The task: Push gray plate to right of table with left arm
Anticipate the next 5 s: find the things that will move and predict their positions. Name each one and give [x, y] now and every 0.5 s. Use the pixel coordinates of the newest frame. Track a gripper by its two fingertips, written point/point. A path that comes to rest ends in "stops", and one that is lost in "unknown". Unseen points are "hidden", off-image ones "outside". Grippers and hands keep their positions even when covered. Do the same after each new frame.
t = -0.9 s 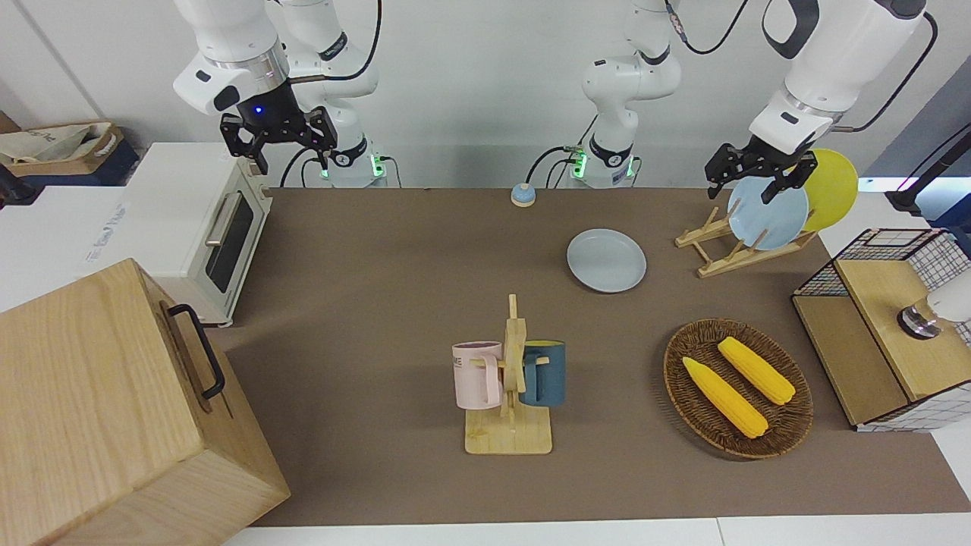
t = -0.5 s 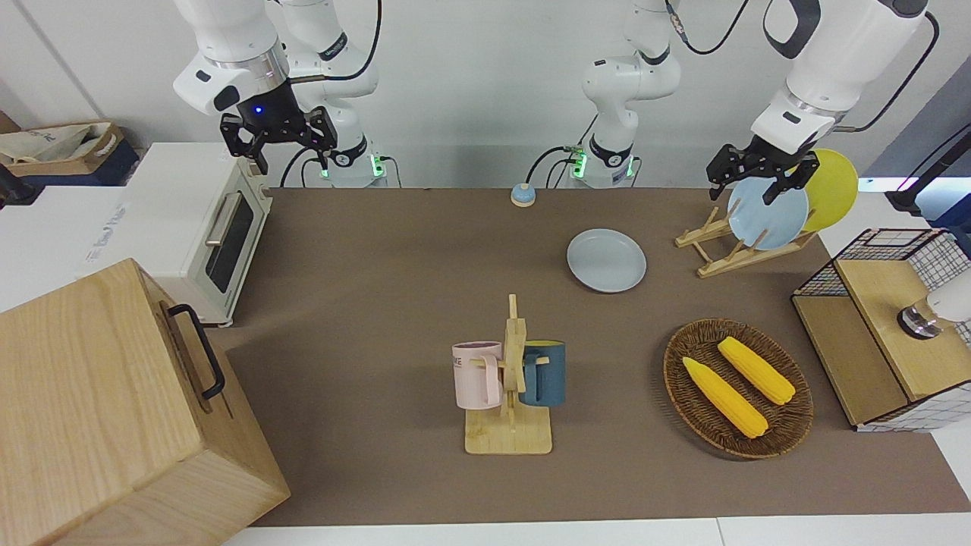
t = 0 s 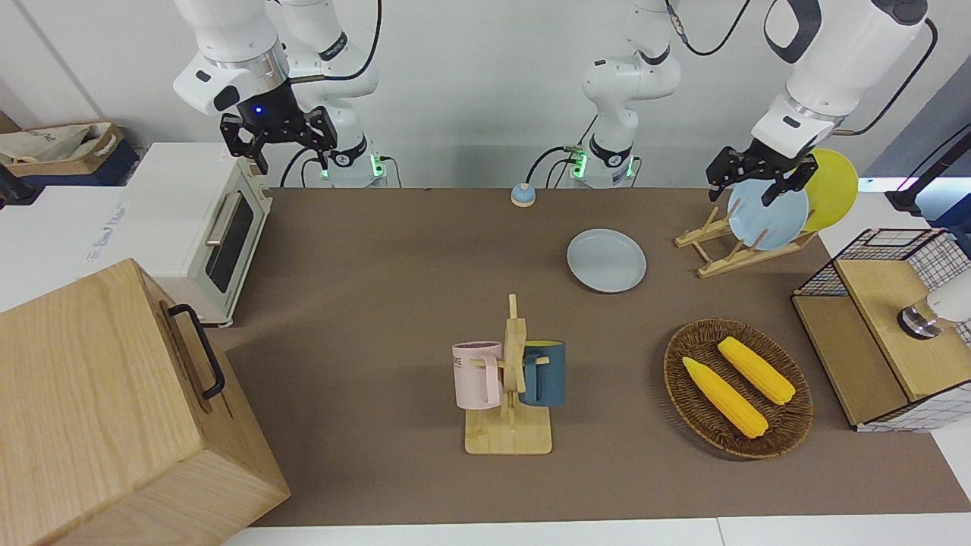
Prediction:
gray plate: [607, 259] [607, 259] [607, 259] [607, 259] [607, 259] [607, 259] [605, 261] [600, 264] [574, 266] [535, 268] [489, 270]
right gripper: [712, 200]/[765, 205] [704, 210]/[755, 215] [682, 226]/[729, 229] [659, 242]/[701, 243] [640, 255]/[678, 255] [633, 260]/[668, 262] [629, 264]/[655, 265] [631, 264]/[638, 264] [607, 265]/[613, 265] [568, 266]/[574, 266] [522, 267]/[528, 267]

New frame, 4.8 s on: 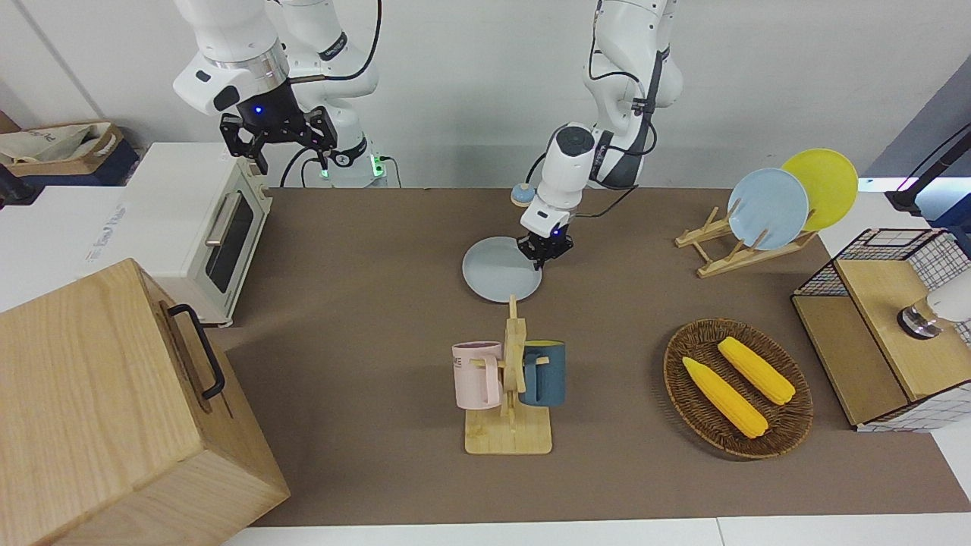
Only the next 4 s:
gray plate: [502, 270] [468, 270] [434, 270] [406, 270] stops
right gripper: [536, 267]/[542, 267] [502, 266]/[508, 266] [468, 266]/[474, 266] [439, 266]/[452, 265] [444, 268]/[477, 265] [459, 268]/[496, 265] [507, 257]/[548, 255] [587, 235]/[633, 236] [667, 214]/[719, 216]

